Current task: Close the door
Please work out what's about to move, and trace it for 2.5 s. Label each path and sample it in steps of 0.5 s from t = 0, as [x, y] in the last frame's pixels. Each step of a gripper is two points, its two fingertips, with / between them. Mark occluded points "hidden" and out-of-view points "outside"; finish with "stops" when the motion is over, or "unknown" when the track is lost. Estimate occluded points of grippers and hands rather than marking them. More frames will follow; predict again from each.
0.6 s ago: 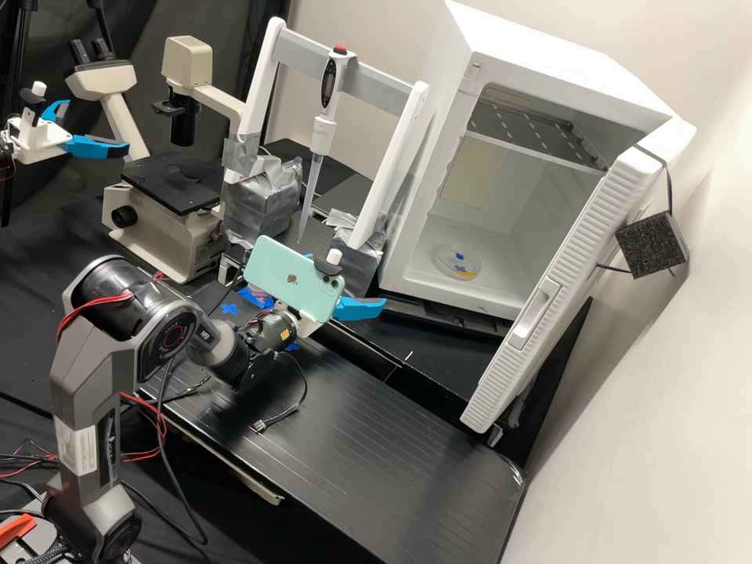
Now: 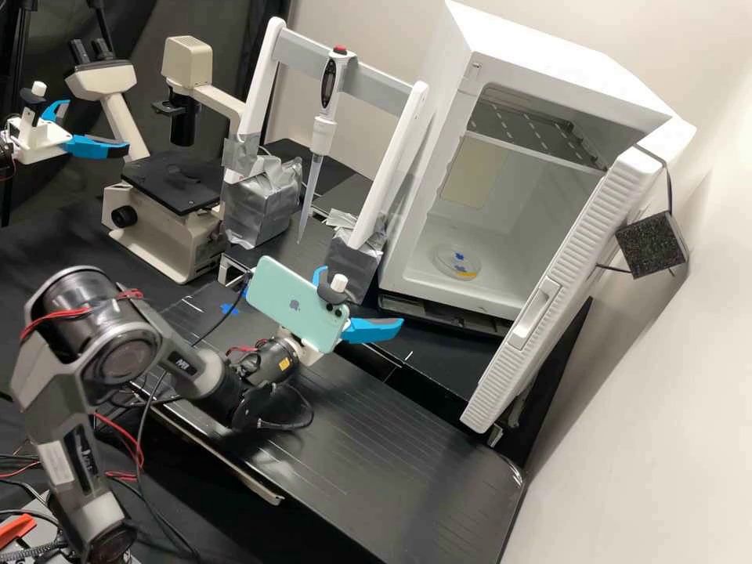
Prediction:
white incubator door: [580, 270] [580, 270] [580, 270] [577, 266] [557, 247] [532, 219]
robot's right gripper: [404, 326]/[318, 267] [479, 386]/[395, 284] [541, 414]/[463, 305] [546, 390]/[464, 290] [501, 342]/[408, 256] [449, 273]/[346, 210]

